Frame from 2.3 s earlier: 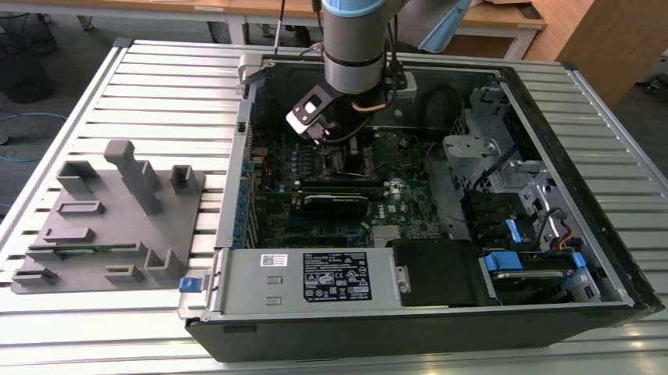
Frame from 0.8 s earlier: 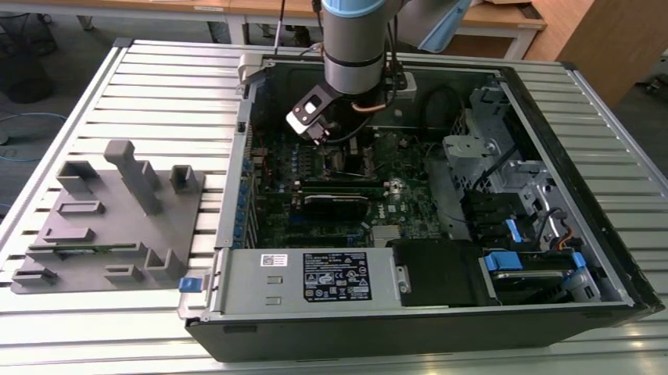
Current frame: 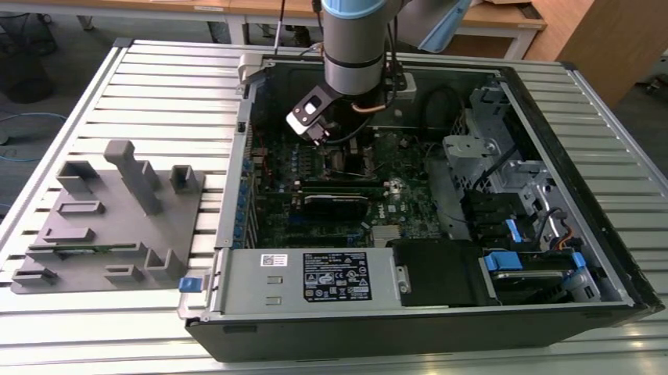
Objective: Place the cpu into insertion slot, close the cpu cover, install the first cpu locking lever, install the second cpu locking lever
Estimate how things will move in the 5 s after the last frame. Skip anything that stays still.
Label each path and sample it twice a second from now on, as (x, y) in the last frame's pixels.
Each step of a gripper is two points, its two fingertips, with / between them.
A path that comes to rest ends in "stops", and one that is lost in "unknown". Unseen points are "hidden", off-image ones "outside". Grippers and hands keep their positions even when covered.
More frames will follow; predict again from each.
gripper: (351, 185)/(348, 161) (351, 185)/(347, 160) (351, 184)/(348, 159) (351, 182)/(348, 158) (351, 180)/(348, 156) (351, 180)/(348, 155) (351, 180)/(348, 156) (351, 177)/(349, 160) (350, 172)/(349, 166) stops

